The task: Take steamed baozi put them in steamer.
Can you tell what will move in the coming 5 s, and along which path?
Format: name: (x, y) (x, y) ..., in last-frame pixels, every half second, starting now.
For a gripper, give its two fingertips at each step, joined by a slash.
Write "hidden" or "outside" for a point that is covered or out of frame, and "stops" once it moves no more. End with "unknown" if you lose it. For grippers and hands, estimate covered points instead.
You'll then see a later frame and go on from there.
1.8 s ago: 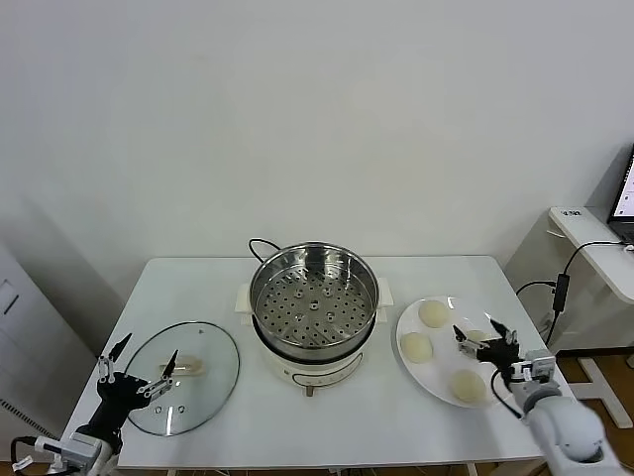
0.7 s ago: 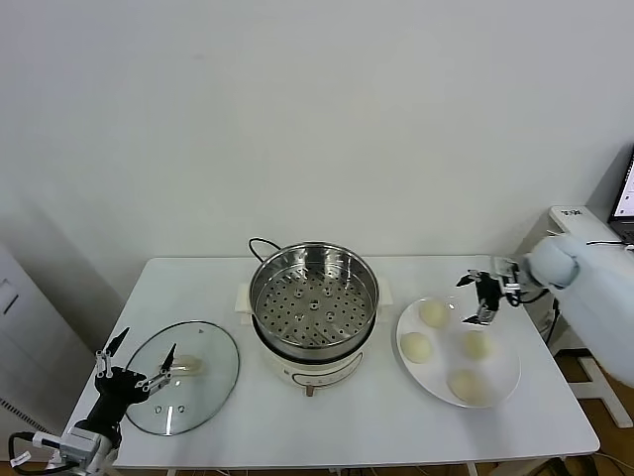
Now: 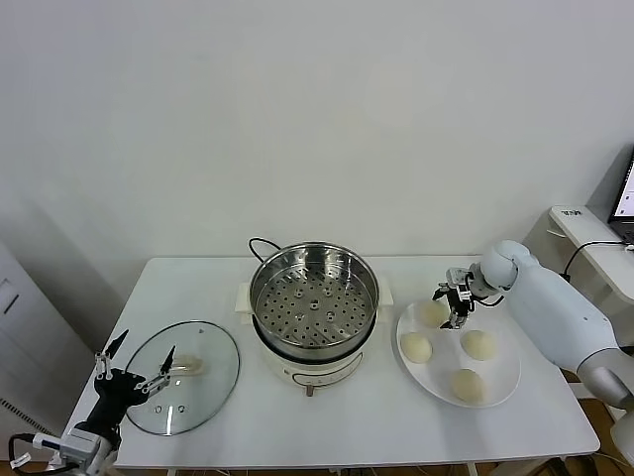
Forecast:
white baozi: (434, 313) (432, 311) (400, 266) (356, 249) (321, 273) (314, 282) stops
white baozi: (416, 347) (416, 347) (416, 347) (416, 347) (416, 347) (416, 347) (416, 347) (416, 347) (416, 347) (417, 344) (420, 331)
robot's left gripper: (128, 331)/(174, 345) (128, 332)/(174, 347) (122, 327)/(169, 342) (117, 325)/(165, 339) (111, 325)/(159, 340) (111, 325)/(159, 339) (112, 327)/(160, 341) (117, 326)/(165, 340) (118, 328)/(165, 342) stops
robot's right gripper: (438, 303)/(443, 329) (437, 295)/(440, 311) (397, 235)/(406, 249) (333, 251)/(346, 260) (312, 273)/(326, 279) (300, 273)/(331, 283) (330, 225)/(356, 252) (418, 259)/(430, 292) (426, 316)/(438, 351) (419, 329)/(430, 363) (423, 339)/(429, 359)

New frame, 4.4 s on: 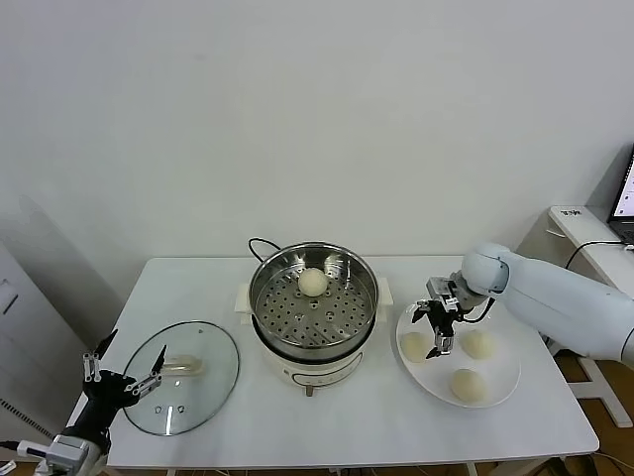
white baozi: (416, 347) (420, 334) (423, 321) (386, 304) (322, 302) (280, 303) (272, 307) stops
robot's right gripper: (420, 327)/(431, 361) (421, 338)/(428, 362) (430, 317)/(434, 329) (394, 261)/(397, 274) (310, 293)/(312, 308) (285, 298)/(285, 321) (303, 270)/(305, 307) (416, 255)/(427, 291) (468, 329)/(486, 366) (473, 364)/(492, 401) (470, 374)/(480, 394)

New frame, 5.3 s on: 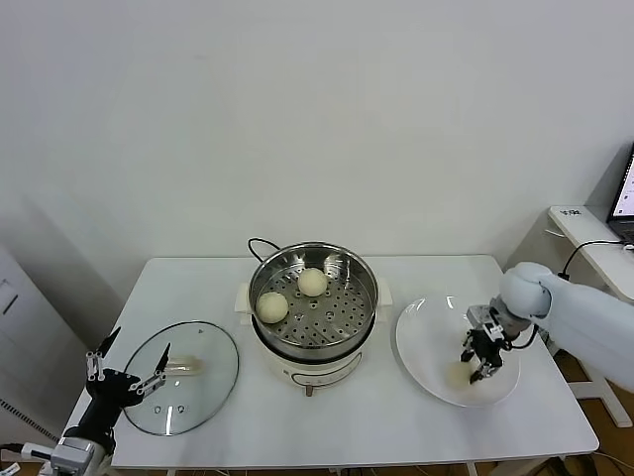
white baozi: (461, 375) (405, 289) (350, 292) (322, 325) (316, 332) stops
white baozi: (477, 344) (477, 344) (477, 344) (477, 344) (477, 344) (477, 344) (477, 344) (477, 344) (477, 343) (468, 325) (428, 268)
robot's right gripper: (466, 357)/(473, 372) (412, 251)/(420, 264) (334, 296)/(349, 304) (313, 328)/(333, 330) (302, 305)/(342, 312) (395, 233)/(419, 263) (472, 283)/(487, 316) (481, 321)/(493, 354) (479, 331)/(489, 361) (475, 321)/(479, 334) (413, 243)/(416, 256)

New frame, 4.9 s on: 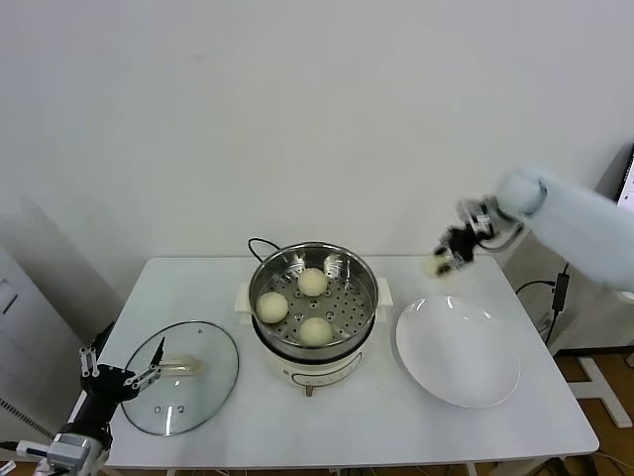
white baozi: (436, 266) (394, 279) (353, 293) (344, 301) stops
robot's left gripper: (113, 323)/(162, 336) (113, 322)/(163, 335) (111, 324)/(161, 336) (112, 324)/(162, 336) (111, 320)/(161, 332) (114, 312)/(165, 324) (117, 314)/(167, 327) (109, 315)/(158, 330) (142, 346)/(169, 369) (164, 354)/(178, 377) (168, 335)/(177, 358)
robot's right gripper: (431, 253)/(433, 266) (361, 263)/(364, 276) (350, 289)/(353, 305) (349, 285)/(355, 314) (339, 241)/(338, 275) (394, 180)/(365, 197) (457, 266)/(423, 268) (495, 344)/(457, 341) (519, 369)/(476, 364) (519, 377)/(475, 372) (520, 380)/(476, 376)

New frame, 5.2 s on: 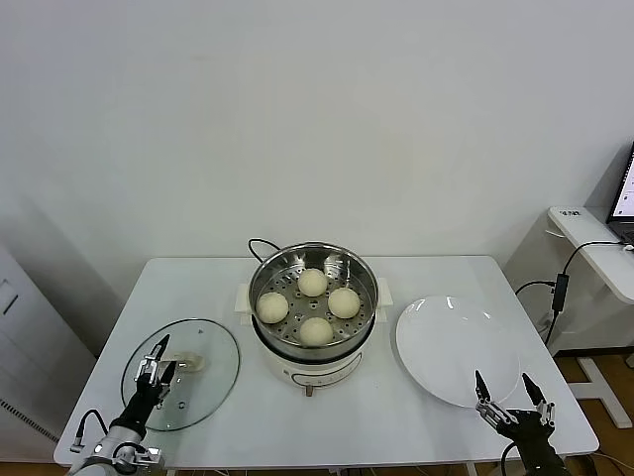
glass lid with white handle: (181, 374) (180, 374) (169, 355) (208, 331) (247, 308) (298, 295) (317, 295) stops
robot's left gripper: (168, 335)/(177, 357) (173, 328)/(180, 345) (164, 320)/(166, 325) (136, 275)/(138, 277) (226, 265)/(227, 267) (291, 253)/(292, 255) (317, 253)/(317, 255) (311, 255)/(311, 257) (311, 255)/(315, 269) (289, 250)/(313, 280) (232, 245)/(275, 267)
robot's right gripper: (520, 381)/(476, 377) (523, 383)/(478, 378) (519, 378)/(475, 375) (514, 377)/(471, 376) (522, 389)/(478, 388) (531, 398)/(485, 397) (536, 402)/(490, 400) (537, 402)/(491, 400) (533, 400)/(488, 398) (524, 380)/(480, 378) (505, 346)/(463, 346)

